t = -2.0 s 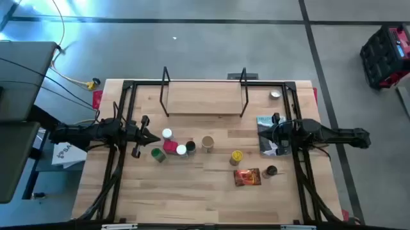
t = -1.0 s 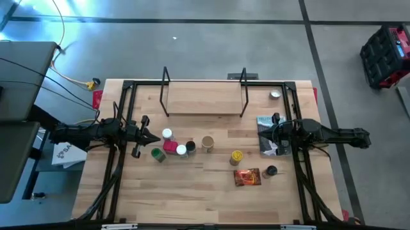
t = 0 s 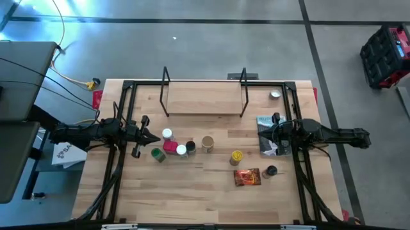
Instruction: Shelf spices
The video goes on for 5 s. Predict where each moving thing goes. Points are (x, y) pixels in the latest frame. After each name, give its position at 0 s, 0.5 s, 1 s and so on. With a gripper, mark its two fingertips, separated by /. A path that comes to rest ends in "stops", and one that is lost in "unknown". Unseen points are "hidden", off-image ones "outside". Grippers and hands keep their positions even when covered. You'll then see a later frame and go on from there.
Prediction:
yellow-lid spice jar: (236, 158) (236, 158) (236, 158) (236, 158) (236, 158) (236, 158) (236, 158) (236, 158) (235, 157) (232, 143) (225, 91)
robot's left gripper: (160, 140)/(160, 140) (160, 137)/(160, 137) (159, 134)/(159, 135) (158, 130)/(158, 130) stops
robot's right gripper: (258, 134)/(258, 134) (278, 119)/(278, 119) (264, 126)/(264, 126) (243, 139)/(243, 138) (239, 158)/(237, 148) (237, 159)/(236, 147) (237, 162)/(236, 150) (235, 162)/(235, 150) (236, 161)/(236, 152) (231, 148)/(231, 138) (228, 94)/(231, 85)

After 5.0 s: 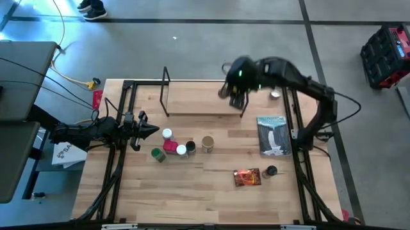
yellow-lid spice jar: (225, 91) (229, 82) (231, 83) (232, 83) stops
robot's right gripper: (228, 94)/(231, 85) (228, 82)/(231, 75) (229, 84)/(232, 78) (230, 85)/(232, 79) (232, 83)/(234, 76) (232, 83)/(234, 76) (232, 84)/(235, 76) (231, 83)/(234, 75) (229, 80)/(231, 72) (225, 81)/(226, 71) (235, 128)/(232, 114)

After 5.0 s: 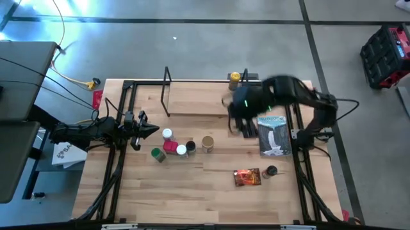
black-lid spice jar: (270, 172) (270, 172) (270, 172) hidden hidden (250, 163) (223, 129) (218, 87) (220, 83) stops
robot's right gripper: (235, 128)/(232, 114) (266, 158)/(268, 145) (272, 176)/(270, 163) (270, 178)/(266, 165) (269, 179)/(263, 168) (261, 175)/(258, 167) (222, 128)/(224, 119) (212, 83)/(217, 78) (218, 84)/(224, 80) stops

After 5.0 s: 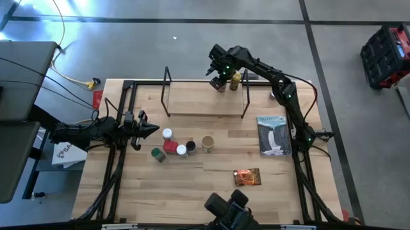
orange seasoning packet: (247, 177) (247, 177) (247, 177) (247, 177) (247, 177) (247, 177) (244, 178) (240, 178) (238, 175) (234, 164) (229, 155)
robot's left gripper: (159, 128)/(159, 128) (159, 128)/(159, 128) (159, 130)/(159, 130) (159, 132)/(159, 132) (159, 132)/(159, 132) (159, 131)/(159, 131) (159, 131)/(159, 131) (159, 131)/(159, 131) (159, 131)/(159, 131) (157, 124)/(157, 124) (181, 128)/(181, 128)
robot's right gripper: (218, 86)/(224, 80) (219, 75)/(225, 67) (216, 97)/(217, 85) (224, 151)/(221, 138) (255, 163)/(260, 152) (257, 174)/(261, 165) (258, 175)/(257, 165) (253, 177)/(252, 171) (249, 171)/(249, 170) (246, 158)/(246, 158) (241, 147)/(241, 147)

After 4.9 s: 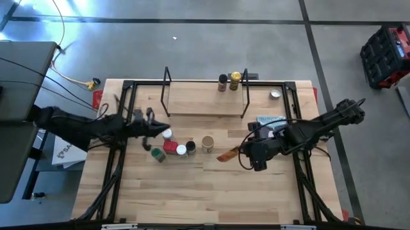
orange seasoning packet: (229, 155) (229, 157) (230, 156) (230, 155) (232, 151) (237, 140) (232, 123) (228, 106) (228, 98) (232, 97) (236, 96)
robot's left gripper: (172, 127)/(172, 127) (216, 140)/(216, 146) (235, 146)/(236, 154) (238, 146)/(238, 151) (237, 149)/(237, 149) (234, 145)/(234, 145) (233, 145)/(233, 145) (201, 122)/(204, 127) (181, 122)/(185, 126) stops
robot's right gripper: (242, 147)/(242, 147) (241, 149)/(241, 149) (240, 148)/(240, 148) (239, 148)/(239, 148) (241, 148)/(241, 145) (240, 152)/(239, 146) (233, 145)/(233, 144) (230, 109)/(230, 109) (230, 88)/(230, 88) (232, 91)/(232, 91) (236, 89)/(236, 89)

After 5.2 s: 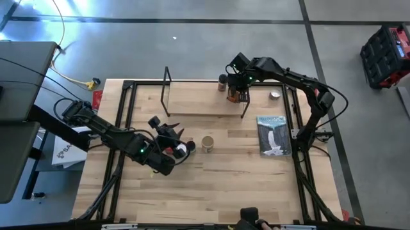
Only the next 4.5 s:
tan-lid spice jar: (208, 144) (208, 144) (208, 144) (208, 144) (208, 144) (208, 144) (208, 144) (208, 144) hidden (213, 134)
robot's left gripper: (180, 123)/(184, 128) (180, 123)/(184, 128) (180, 123)/(184, 128) (180, 123)/(184, 128) (186, 127)/(190, 131) (215, 136)/(217, 141) (208, 140)/(209, 144) (216, 135)/(215, 136) (211, 137)/(212, 145) (212, 136)/(215, 146)
robot's right gripper: (235, 89)/(235, 89) (236, 91)/(235, 88) (235, 91)/(234, 86) (234, 95)/(234, 89) (238, 140)/(237, 134) (230, 154)/(231, 148) (230, 152)/(231, 146) (230, 151)/(231, 145) (230, 151)/(231, 145) (226, 135)/(229, 131)

